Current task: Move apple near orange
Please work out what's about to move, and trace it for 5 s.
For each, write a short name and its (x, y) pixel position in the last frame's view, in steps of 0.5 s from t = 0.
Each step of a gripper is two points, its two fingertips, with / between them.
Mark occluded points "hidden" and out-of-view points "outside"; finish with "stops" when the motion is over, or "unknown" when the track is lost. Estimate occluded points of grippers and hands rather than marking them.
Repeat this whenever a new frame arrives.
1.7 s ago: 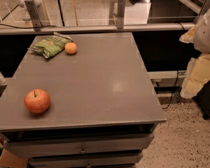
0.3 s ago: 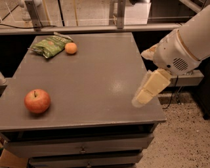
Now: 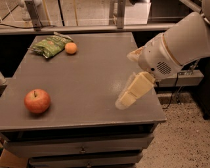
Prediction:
red apple: (37, 101) (37, 101) (37, 101) (37, 101) (37, 101) (37, 101) (37, 101) (37, 101) (37, 101) (38, 99) (40, 96)
robot gripper: (118, 106)/(128, 56) (97, 112)/(109, 60) (90, 115)/(103, 61) (83, 115)/(93, 63) (71, 118)/(80, 67) (57, 122)/(65, 72) (47, 123)/(56, 74) (39, 125)/(50, 76) (33, 122)/(44, 82) (33, 113)/(41, 86) (35, 108)/(42, 86)

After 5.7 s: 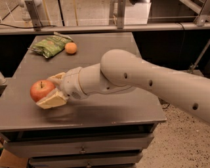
red apple: (43, 92) (45, 88) (50, 81) (59, 72) (72, 62) (76, 58) (79, 56) (80, 54) (81, 52) (81, 49) (81, 49)
robot gripper: (37, 104)/(45, 81) (40, 100)/(48, 77) (45, 93)/(52, 71) (54, 83)/(61, 63) (67, 72)/(74, 54) (71, 66)/(78, 50) (74, 64)/(81, 49) (75, 61)/(82, 48) (75, 58)/(82, 46) (75, 55)/(83, 44) (75, 55)/(83, 44)

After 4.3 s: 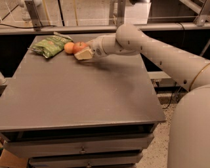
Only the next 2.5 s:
robot gripper: (75, 55)/(83, 44) (75, 55)/(83, 44) (74, 57)/(84, 43) (72, 62)/(88, 42) (76, 64)/(96, 38) (81, 64)/(101, 37)

